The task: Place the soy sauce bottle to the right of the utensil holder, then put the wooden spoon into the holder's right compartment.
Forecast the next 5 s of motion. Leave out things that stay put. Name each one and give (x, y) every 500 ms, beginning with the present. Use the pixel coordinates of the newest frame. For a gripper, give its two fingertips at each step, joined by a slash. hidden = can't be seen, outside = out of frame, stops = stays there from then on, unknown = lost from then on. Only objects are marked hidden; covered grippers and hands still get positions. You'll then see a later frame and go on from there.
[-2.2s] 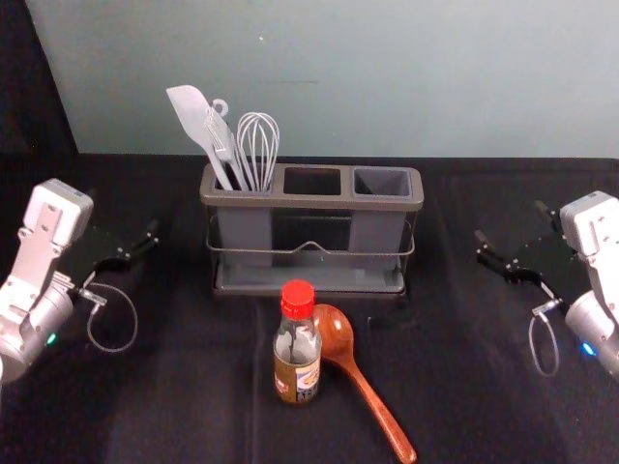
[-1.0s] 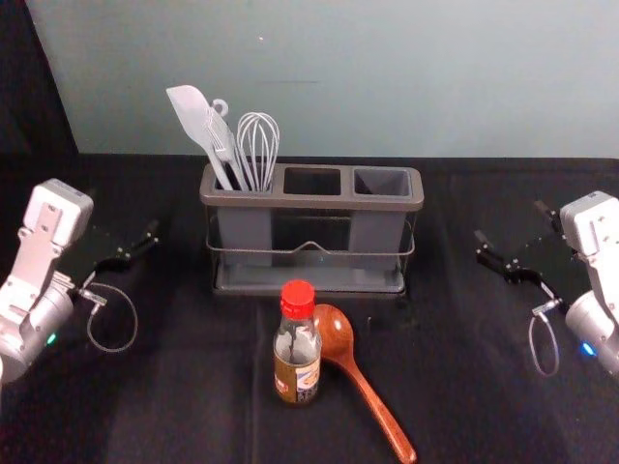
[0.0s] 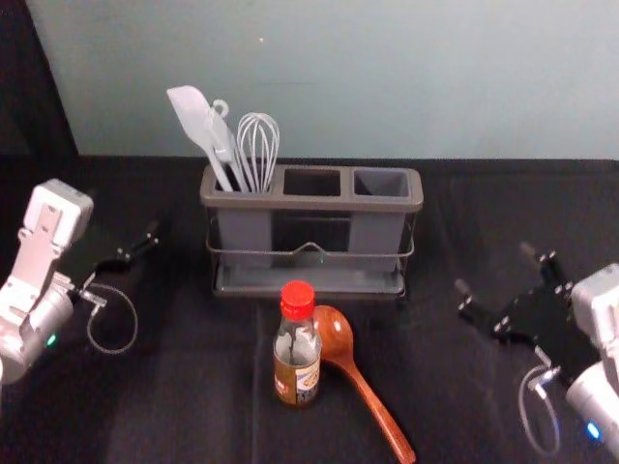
soy sauce bottle with red cap: (297, 346) (297, 346) (297, 346) (297, 346) (297, 346) (297, 346) (316, 333) (392, 304) (461, 286) (463, 259) (453, 233)
robot's right gripper: (463, 286)/(524, 251) (401, 324)/(462, 281) (323, 349)/(382, 299) (283, 330)/(340, 283) (263, 317)/(319, 272) (273, 304)/(304, 278) (286, 290)/(309, 270) (391, 253)/(415, 237) (461, 241)/(484, 227) (463, 201)/(485, 189) (450, 180)/(472, 171)

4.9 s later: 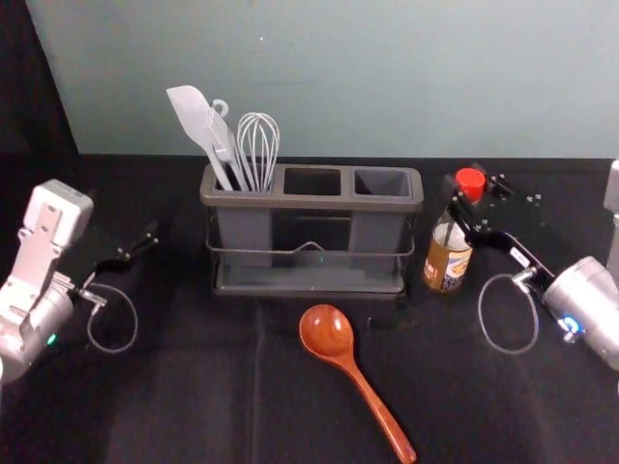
soy sauce bottle with red cap: (454, 234) (450, 231) (451, 228) (447, 229) (441, 230) stops
robot's right gripper: (452, 182)/(474, 172) (449, 179)/(471, 170) (452, 177)/(474, 168) (452, 179)/(473, 170) (445, 181)/(476, 169) (440, 176)/(493, 154) (434, 161)/(496, 132) (357, 252)/(415, 216) (317, 314)/(371, 277) (320, 311)/(374, 274) (321, 322)/(376, 289)

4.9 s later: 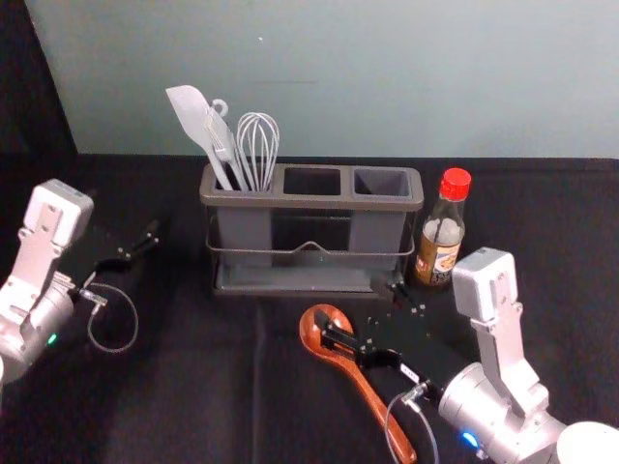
wooden spoon: (356, 375) (356, 375) (356, 375) (356, 375) (356, 375) (356, 375) (356, 375) (362, 375) (380, 358) (397, 320) (409, 298)
robot's right gripper: (321, 316)/(375, 281) (328, 344)/(387, 313) (315, 354)/(371, 325) (307, 350)/(361, 319) (303, 343)/(356, 313) (296, 343)/(347, 311) (296, 341)/(344, 311) (305, 340)/(349, 313) (326, 322)/(374, 292) (340, 278)/(395, 241) (358, 254)/(420, 216)

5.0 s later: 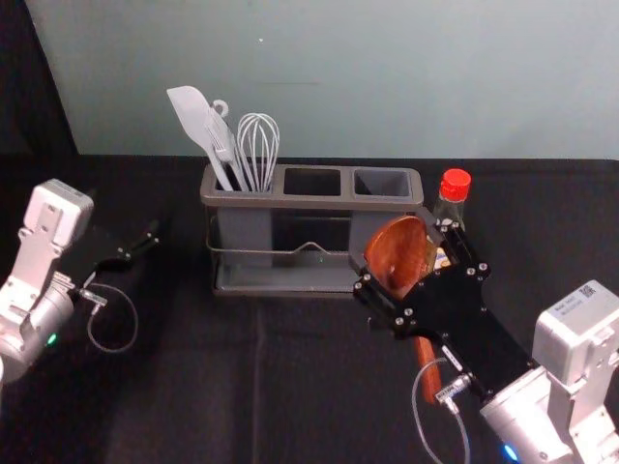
wooden spoon: (409, 298) (409, 299) (404, 232) (399, 165) (394, 109) (384, 98) (374, 87) (374, 120) (373, 153) (372, 187) (368, 189)
robot's right gripper: (358, 254)/(420, 216) (358, 255)/(420, 217) (379, 205)/(446, 165) (366, 114)/(434, 69) (347, 63)/(407, 19) (340, 32)/outside (337, 42)/(393, 7) (341, 89)/(394, 59) (344, 115)/(394, 87) (344, 121)/(398, 92) (351, 72)/(417, 37)

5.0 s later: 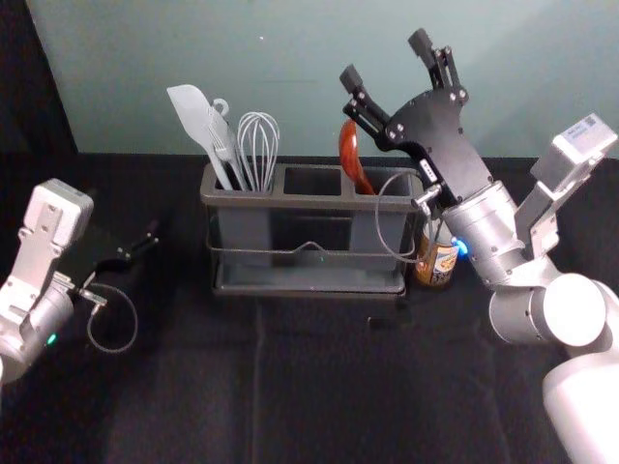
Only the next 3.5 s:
robot's right gripper: (351, 72)/(417, 37) (398, 39)/(469, 3) (516, 55)/(592, 25) (529, 143)/(597, 119) (504, 201)/(563, 179) (497, 204)/(555, 183) stops

